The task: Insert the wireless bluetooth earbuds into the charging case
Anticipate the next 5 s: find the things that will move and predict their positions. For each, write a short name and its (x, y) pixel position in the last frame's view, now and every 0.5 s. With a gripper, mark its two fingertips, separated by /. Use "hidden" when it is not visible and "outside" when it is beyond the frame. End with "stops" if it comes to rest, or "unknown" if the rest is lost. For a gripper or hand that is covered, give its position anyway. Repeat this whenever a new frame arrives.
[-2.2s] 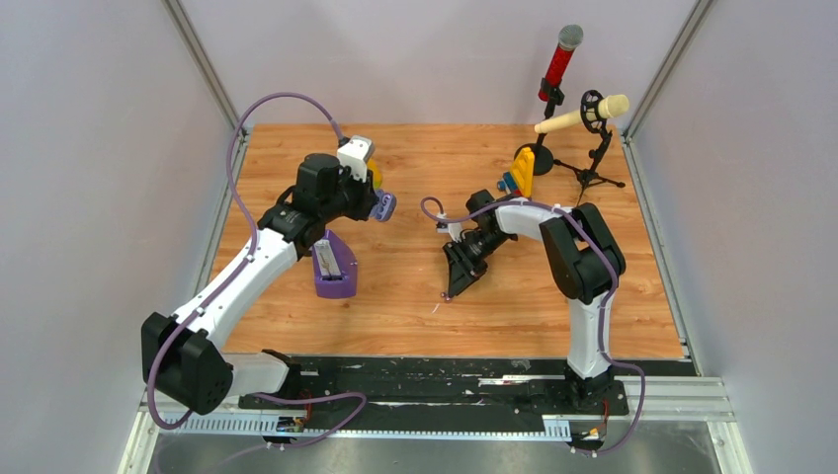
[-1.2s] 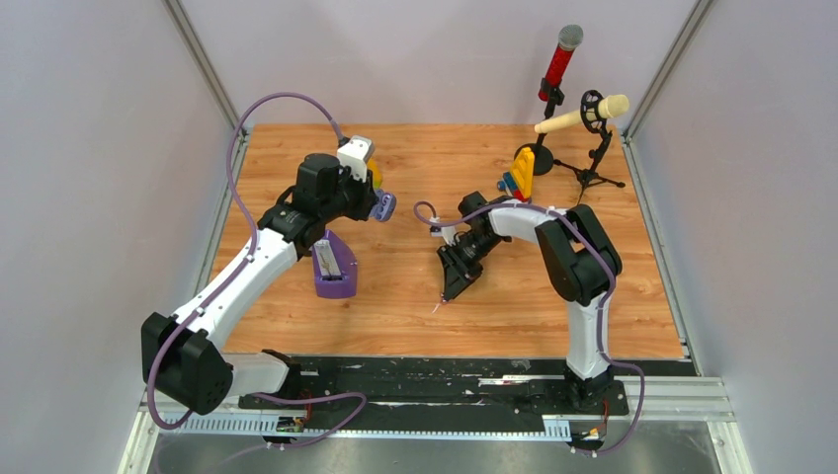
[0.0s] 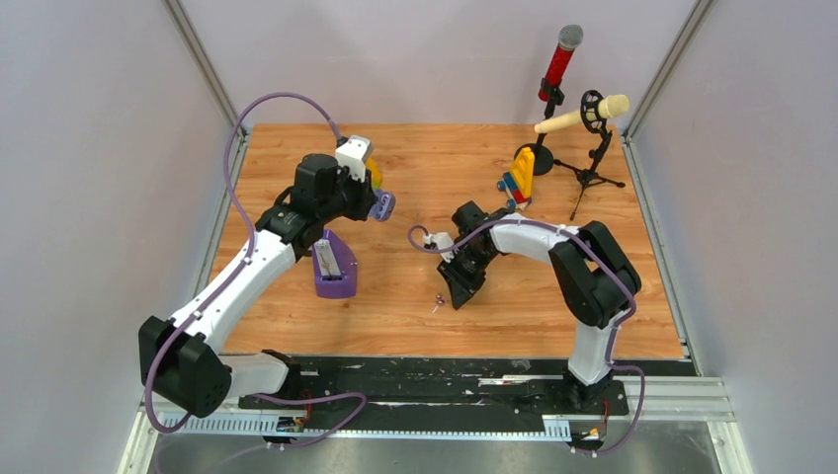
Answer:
small purple earbud: (439, 301) hidden (431, 280) stops
robot's right gripper: (454, 307)/(457, 304) (441, 319)/(443, 315) (441, 278)/(443, 274) (443, 262)/(446, 256) (431, 272)/(433, 267) stops

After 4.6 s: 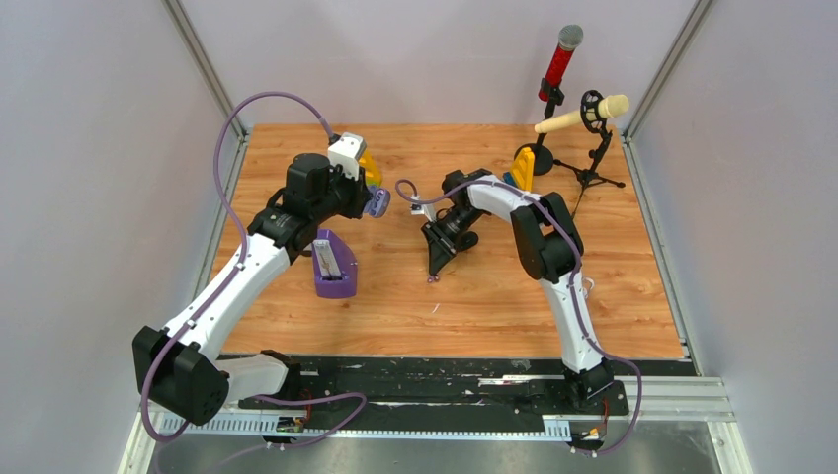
purple charging case: (377, 202) (377, 202) (377, 202) (377, 202) (377, 202) (375, 194) (372, 186) (375, 185) (387, 195) (397, 197) (402, 195)
small purple earbud: (433, 279) (432, 281) (432, 282) (432, 285) (435, 287) (443, 254) (451, 221) (451, 186) (434, 164) (418, 174) (410, 187)
robot's left gripper: (365, 192)/(370, 194) (365, 192)/(370, 194) (365, 192)/(370, 194) (365, 192)/(370, 194) (365, 193)/(370, 194) (365, 193)/(370, 195) (357, 185)/(363, 186) (363, 173)/(369, 173) (373, 193)/(378, 192) (391, 195)/(396, 194) (389, 192)/(394, 191)
robot's right gripper: (433, 273)/(435, 271) (433, 272)/(435, 271) (432, 274)/(434, 272) (432, 281)/(434, 279) (434, 283)/(435, 281) (436, 285)/(437, 285) (452, 247)/(452, 246) (456, 171)/(457, 170) (436, 154)/(437, 153) (419, 170)/(420, 170) (413, 181)/(414, 181)

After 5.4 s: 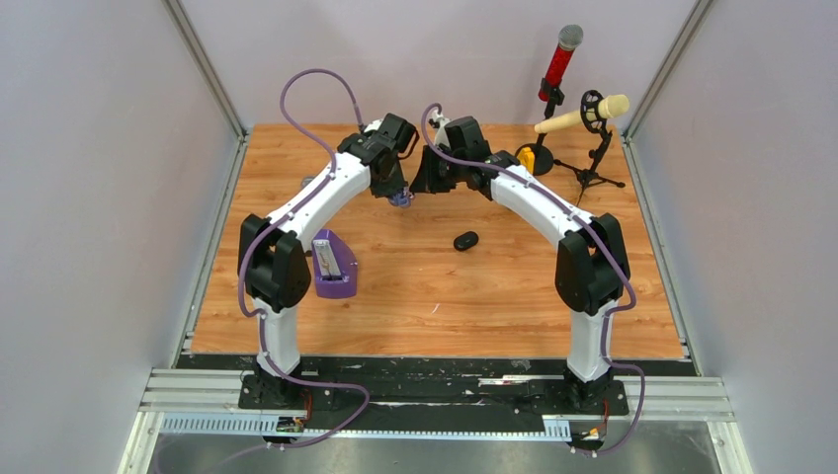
purple charging case: (401, 196) (400, 196) (399, 195) (397, 198) (394, 200) (393, 201) (392, 202) (390, 194) (385, 183) (396, 193) (399, 196)
small purple earbud: (410, 194) (408, 196) (406, 198) hidden hidden hidden hidden (410, 189) (410, 176) (409, 183) (408, 188)
robot's left gripper: (389, 193)/(393, 192) (389, 191)/(393, 190) (389, 191)/(394, 190) (389, 194)/(393, 193) (384, 198)/(389, 196) (383, 198)/(388, 197) (382, 199)/(387, 198) (381, 195)/(386, 193) (375, 183)/(379, 181) (386, 194)/(391, 192) (386, 195)/(390, 193)
robot's right gripper: (413, 188)/(414, 188) (409, 189)/(411, 189) (406, 189)/(407, 189) (411, 184)/(412, 184) (407, 190)/(409, 190) (408, 190)/(410, 190) (404, 193)/(406, 193) (412, 186)/(414, 187) (415, 171)/(417, 171) (412, 178)/(414, 179) (413, 185)/(415, 186)

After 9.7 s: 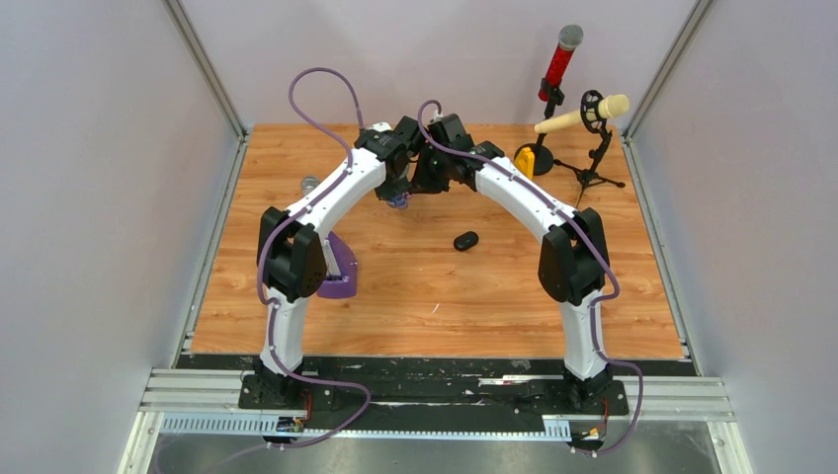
purple charging case: (398, 199) (395, 200) (392, 201) (379, 193) (373, 185) stops
small purple earbud: (407, 194) (421, 199) (434, 205) stops
robot's left gripper: (386, 196)/(390, 195) (385, 197)/(389, 196) (383, 197)/(387, 195) (361, 185)/(365, 183) (355, 177)/(360, 175) stops
robot's right gripper: (410, 189)/(413, 190) (409, 188)/(412, 189) (427, 184)/(428, 184) (470, 149)/(472, 149) (442, 161)/(453, 165) (433, 189)/(440, 192) (435, 192)/(442, 195) stops

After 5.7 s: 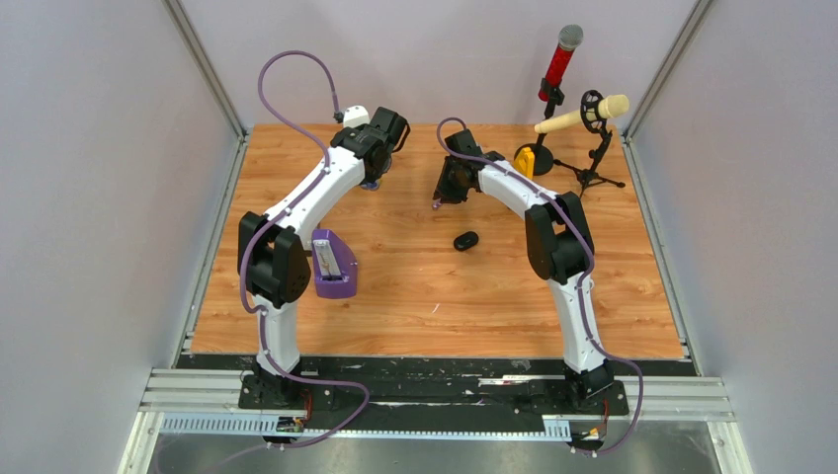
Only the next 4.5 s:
purple charging case: (369, 181) (369, 181) (369, 181) (369, 181) (370, 182) (372, 183) (384, 187) (392, 190) (397, 192) (403, 193)
small purple earbud: (436, 206) (436, 206) (436, 206) (437, 206) (438, 205) (443, 198) (430, 189) (422, 189) (417, 190) (412, 192)
robot's left gripper: (357, 177)/(361, 175) (357, 177)/(361, 175) (357, 177)/(361, 175) (357, 177)/(361, 175) (358, 177)/(362, 176) (359, 177)/(363, 176) (371, 182)/(375, 180) (381, 183)/(386, 182) (388, 185)/(393, 184) (392, 187)/(397, 186)
robot's right gripper: (436, 197)/(442, 200) (437, 199)/(443, 201) (438, 203)/(442, 205) (439, 202)/(444, 204) (442, 201)/(444, 202) (444, 197)/(446, 198) (435, 180)/(437, 179) (419, 192)/(420, 192) (414, 186)/(415, 186) (413, 188)/(414, 188)

